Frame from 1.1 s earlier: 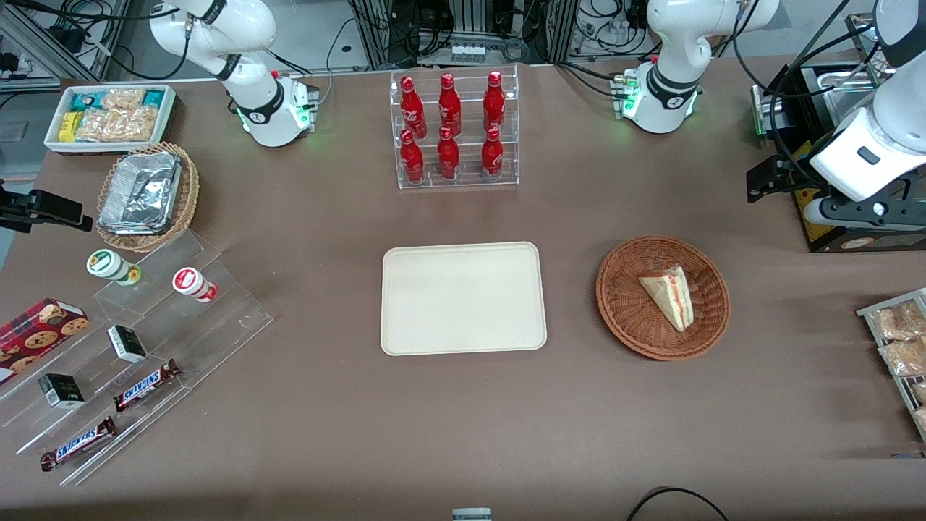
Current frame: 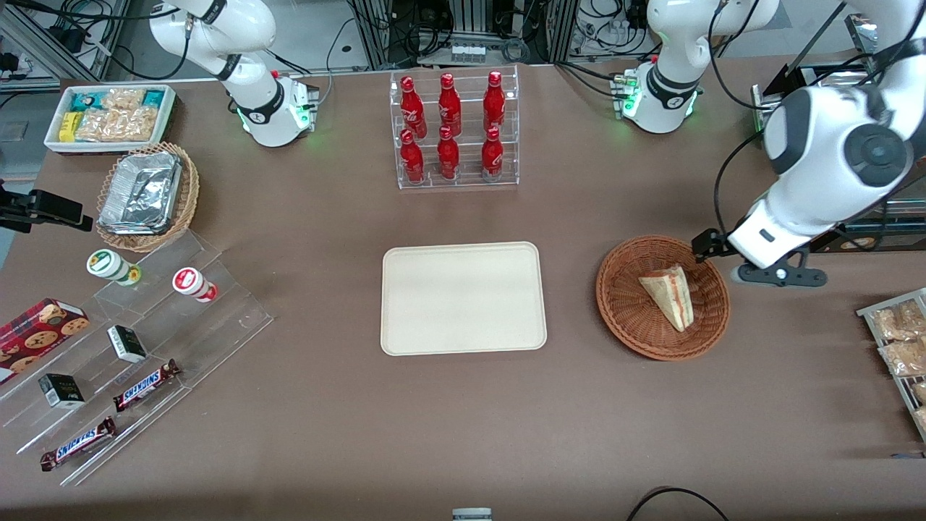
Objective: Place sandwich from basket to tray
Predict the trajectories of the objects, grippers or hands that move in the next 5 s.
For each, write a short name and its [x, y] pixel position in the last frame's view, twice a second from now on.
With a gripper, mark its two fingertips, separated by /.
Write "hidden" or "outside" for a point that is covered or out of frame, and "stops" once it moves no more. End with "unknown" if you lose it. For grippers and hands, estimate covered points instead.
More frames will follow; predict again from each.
triangular sandwich: [668, 297] [668, 297] [668, 297] [668, 297] [669, 299] [650, 302] [614, 305] [551, 313] [498, 306] [478, 299] [472, 297]
robot gripper: [752, 282]/[793, 282] [739, 288]/[773, 281] [712, 288]/[743, 287] [685, 288]/[713, 293] [671, 292]/[695, 296] [649, 301]/[670, 300] [612, 311]/[632, 306] [544, 319]/[564, 315] [490, 312]/[508, 309] [469, 302]/[488, 298] [464, 302]/[482, 297]

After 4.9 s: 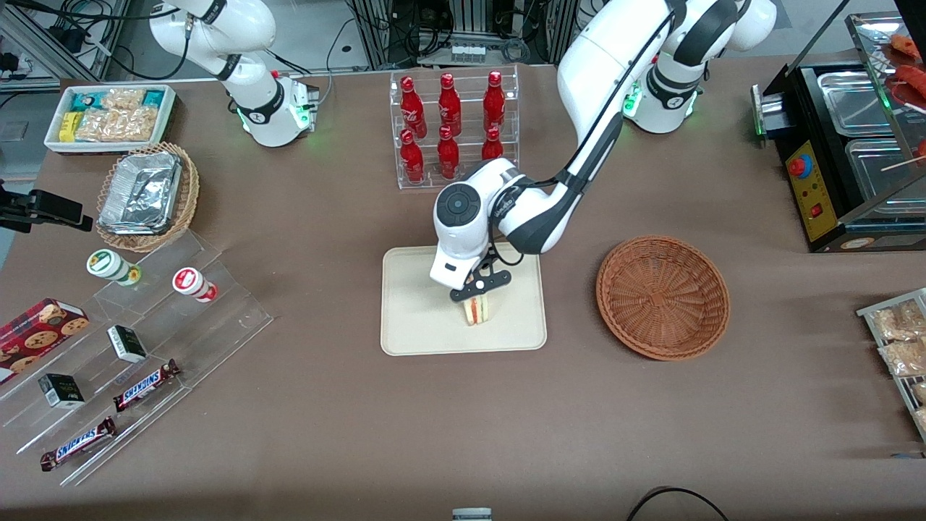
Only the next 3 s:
robot gripper: [464, 301]/[483, 297] [462, 305]/[480, 300] [462, 301]/[491, 294] [511, 315]/[541, 307] [577, 322]/[609, 315] [663, 322]/[699, 316] [712, 321]/[751, 317]

